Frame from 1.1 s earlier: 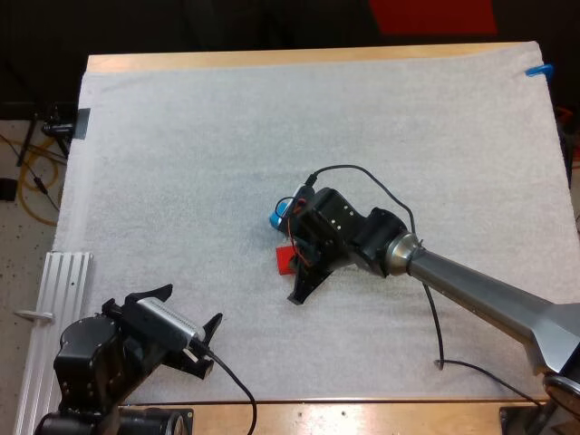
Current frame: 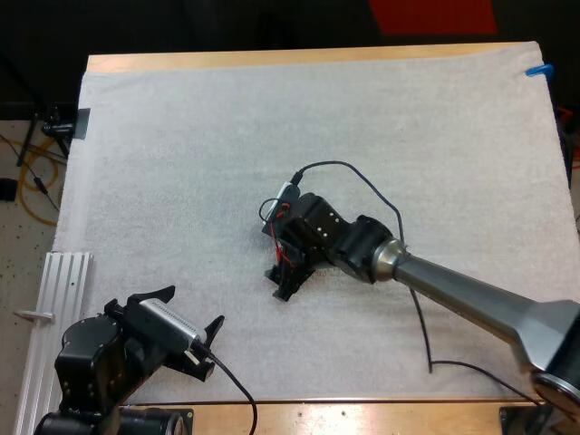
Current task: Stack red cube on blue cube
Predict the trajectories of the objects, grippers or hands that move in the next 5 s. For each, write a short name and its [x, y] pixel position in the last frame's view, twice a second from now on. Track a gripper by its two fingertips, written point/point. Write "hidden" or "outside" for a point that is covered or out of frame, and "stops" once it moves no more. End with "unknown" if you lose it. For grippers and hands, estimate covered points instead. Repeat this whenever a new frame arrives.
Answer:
red cube: [287, 260] [283, 245] [278, 230] [275, 217] [279, 213] [282, 209] stops
robot's left gripper: [173, 293]/[218, 315] [174, 294]/[219, 316] [174, 294]/[219, 316] [174, 294]/[219, 316] [174, 294]/[219, 316] [174, 294]/[219, 316] [174, 294]/[219, 316] [174, 294]/[219, 316] [173, 292]/[218, 314] [159, 250]/[207, 265] [132, 266]/[185, 278]
robot's right gripper: [274, 270]/[282, 229] [278, 267]/[290, 229] [279, 261]/[289, 232] [263, 221]/[276, 190] [277, 198]/[291, 169] [275, 209]/[287, 181] [272, 211]/[285, 180] [270, 206]/[283, 174] [306, 159]/[328, 128] [459, 123]/[498, 104] [524, 216]/[573, 197]

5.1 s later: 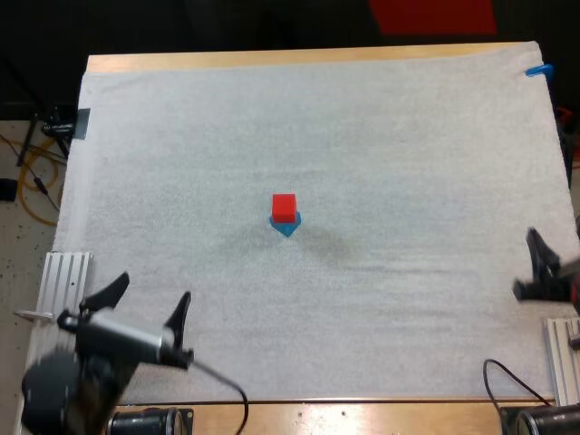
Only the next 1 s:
robot's left gripper: [129, 281]/[184, 294] [127, 322]/[184, 337] [126, 302]/[181, 312]
robot's right gripper: [531, 235]/outside [552, 300]/outside [524, 298]/[572, 284]

